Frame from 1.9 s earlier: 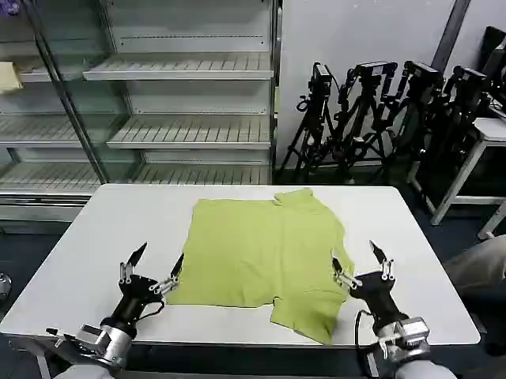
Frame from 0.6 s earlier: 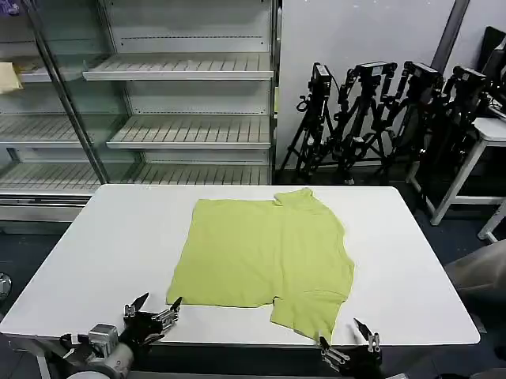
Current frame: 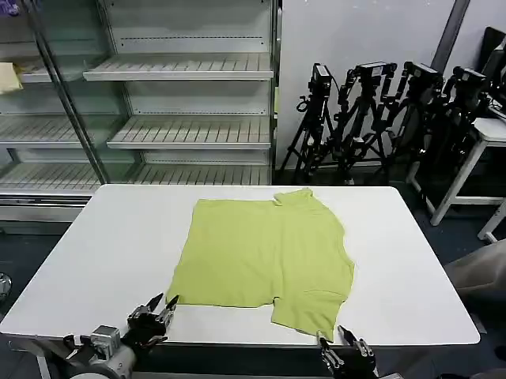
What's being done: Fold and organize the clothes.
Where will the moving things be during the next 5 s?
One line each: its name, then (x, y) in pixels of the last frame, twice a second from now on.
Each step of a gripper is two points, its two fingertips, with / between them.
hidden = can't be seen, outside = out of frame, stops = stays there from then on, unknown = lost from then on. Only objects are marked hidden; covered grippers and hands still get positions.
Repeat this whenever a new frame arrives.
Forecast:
lime green T-shirt: (267, 255) (267, 255) (267, 253) (270, 246) (270, 238) stops
robot's left gripper: (172, 300)/(172, 300) (175, 298)/(176, 298) (180, 275)/(181, 275) (186, 251)/(187, 251) (188, 244)/(188, 244) (186, 244)/(186, 244) (187, 242)/(188, 242) (176, 239)/(199, 239) (170, 241)/(194, 242) (181, 253)/(183, 253) (183, 257)/(184, 257)
robot's right gripper: (325, 330)/(325, 330) (324, 324)/(324, 324) (327, 293)/(327, 293) (324, 257)/(324, 257) (325, 242)/(325, 242) (323, 238)/(323, 238) (323, 235)/(323, 235) (311, 238)/(335, 232) (322, 244)/(348, 237) (339, 261)/(339, 261) (338, 265)/(338, 265)

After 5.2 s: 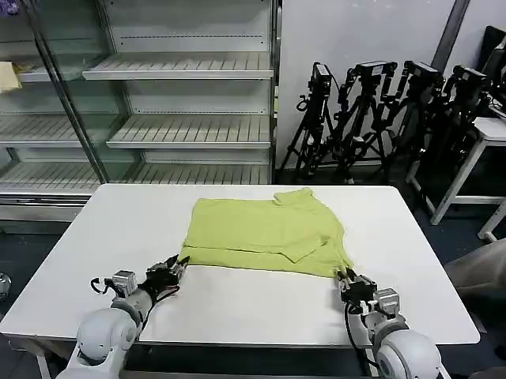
lime green T-shirt: (269, 235) (269, 242) (269, 255) (267, 268) (267, 272) stops
robot's left gripper: (184, 258)/(185, 258) (183, 269)/(184, 269) (172, 288)/(173, 288) (169, 301)/(169, 301) (147, 289)/(175, 294) (164, 255)/(190, 260) (178, 232)/(202, 235) (178, 223)/(201, 225) (178, 223)/(199, 225) (188, 226)/(188, 226) (192, 227)/(193, 227)
robot's right gripper: (337, 266)/(337, 266) (342, 277)/(342, 277) (347, 295)/(347, 295) (349, 308)/(349, 308) (338, 297)/(368, 287) (323, 243)/(351, 238) (309, 216)/(334, 212) (301, 210)/(324, 208) (298, 210)/(320, 209) (306, 210)/(306, 210) (304, 211)/(304, 211)

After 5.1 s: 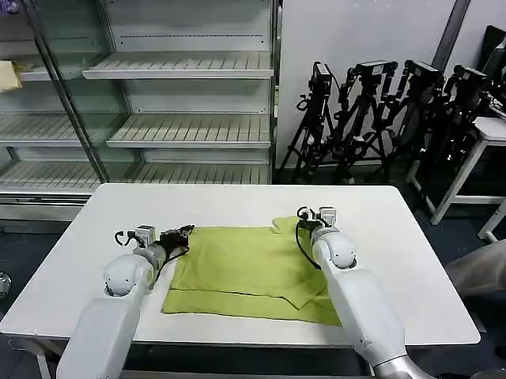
lime green T-shirt: (266, 272) (265, 274) (264, 276) (263, 280) (262, 284) (262, 285) (262, 286) (262, 287) (260, 286) (257, 286) (239, 284)
robot's left gripper: (192, 226)/(193, 226) (188, 220)/(189, 220) (186, 226)/(186, 226) (185, 243)/(186, 243) (182, 252)/(182, 252) (181, 256)/(181, 256) (170, 254)/(195, 258) (168, 258)/(193, 260) (181, 275)/(181, 275) (187, 279)/(188, 279) (149, 264)/(150, 264)
robot's right gripper: (304, 210)/(304, 210) (306, 209)/(306, 209) (313, 211)/(313, 211) (318, 233)/(318, 233) (323, 247)/(323, 247) (329, 250)/(329, 250) (316, 259)/(344, 254) (324, 257)/(353, 251) (326, 257)/(357, 251) stops

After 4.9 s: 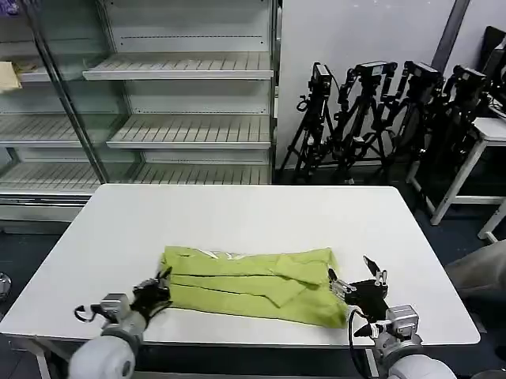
lime green T-shirt: (255, 285) (179, 279) (202, 280) (213, 281) (214, 283) (214, 283) (214, 283) (214, 283) (216, 283) (189, 274) (108, 257)
robot's left gripper: (166, 268)/(166, 268) (95, 247)/(95, 247) (166, 247)/(166, 247) (225, 263)/(225, 263) (226, 256)/(253, 270) (215, 246)/(244, 256) (173, 260)/(201, 263) (183, 274)/(183, 274) (187, 275)/(187, 275) (167, 256)/(167, 256) (74, 226)/(75, 226)
robot's right gripper: (327, 259)/(358, 253) (327, 260)/(358, 253) (338, 261)/(369, 255) (342, 259)/(374, 253) (343, 258)/(375, 252) (341, 257)/(373, 251) stops

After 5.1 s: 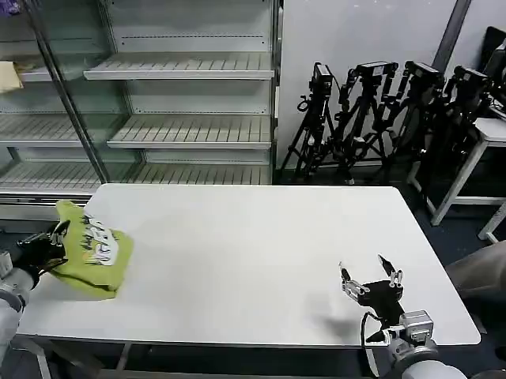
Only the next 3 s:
lime green T-shirt: (89, 253) (136, 258) (199, 266) (212, 268) (224, 271) (229, 272) (229, 272)
robot's left gripper: (66, 223)/(67, 223) (157, 243)/(157, 244) (231, 254)/(231, 254) (231, 247)/(260, 253) (245, 234)/(275, 237) (182, 217)/(210, 222) (142, 211)/(171, 217)
robot's right gripper: (340, 258)/(372, 252) (346, 259)/(378, 253) (346, 253)/(378, 246) (337, 226)/(368, 218) (334, 211)/(364, 203) (326, 204)/(356, 197) (316, 205)/(344, 197)

